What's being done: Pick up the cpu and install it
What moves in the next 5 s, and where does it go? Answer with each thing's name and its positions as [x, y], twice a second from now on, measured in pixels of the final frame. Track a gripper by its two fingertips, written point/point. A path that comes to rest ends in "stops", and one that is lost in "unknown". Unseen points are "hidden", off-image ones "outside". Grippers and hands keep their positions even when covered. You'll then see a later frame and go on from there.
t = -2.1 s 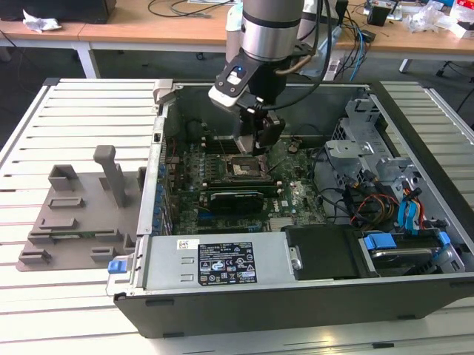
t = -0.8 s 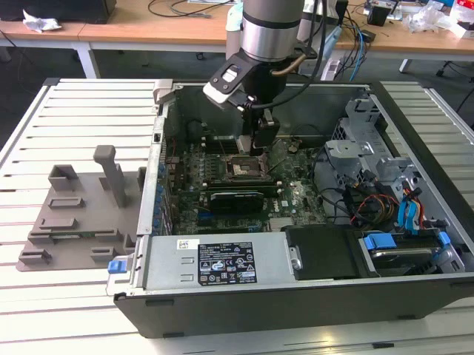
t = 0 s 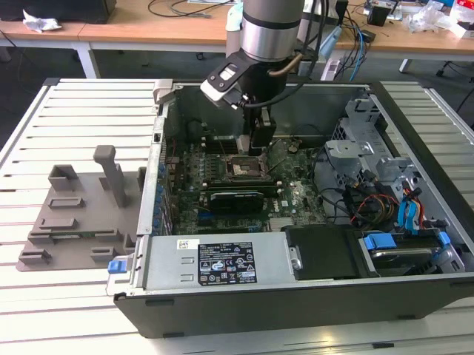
square silver CPU: [250, 144] [250, 144] [250, 144] [250, 144] [250, 144] [250, 145] [249, 147] [249, 151] stops
gripper: [253, 156]/[249, 139] [253, 156]/[249, 139] [252, 156]/[250, 139] [252, 156]/[250, 139] [251, 156]/[250, 139] [252, 156]/[249, 140] [254, 157]/[249, 140] [253, 163]/[248, 146] stops

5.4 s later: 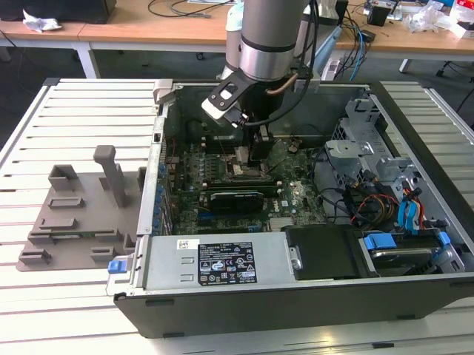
square silver CPU: [248, 155] [248, 156] [247, 156] [247, 157] [247, 160] [247, 161] [246, 163] stops
gripper: [252, 167]/[247, 150] [252, 167]/[247, 151] [251, 165]/[247, 149] [251, 167]/[246, 151] [250, 170]/[246, 155] [249, 172]/[245, 156] [248, 175]/[245, 159] stops

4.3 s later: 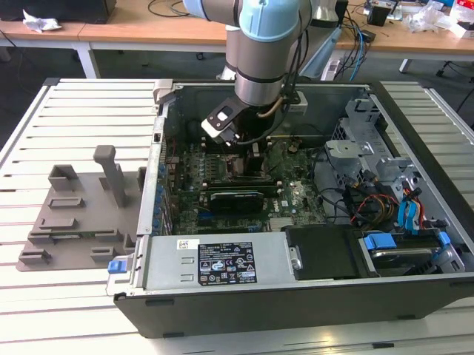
gripper: [247, 177]/[244, 161] [247, 177]/[244, 162] [247, 177]/[244, 162] [247, 178]/[244, 160] [247, 179]/[244, 161] [248, 179]/[244, 161] [248, 176]/[245, 158] [247, 169]/[245, 162] [246, 166]/[246, 166] [246, 165]/[246, 165] [247, 156]/[247, 156]

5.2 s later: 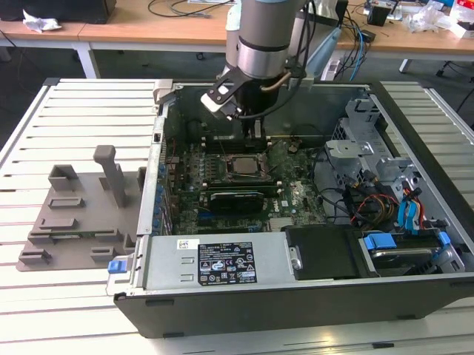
gripper: [247, 152]/[247, 152] [248, 145]/[248, 145] [249, 141]/[249, 141] [249, 141]/[249, 141] [249, 141]/[249, 141] [255, 141]/[255, 141] [266, 141]/[266, 141] [275, 141]/[275, 141] [280, 141]/[280, 141] [284, 141]/[284, 141] [289, 141]/[289, 140]

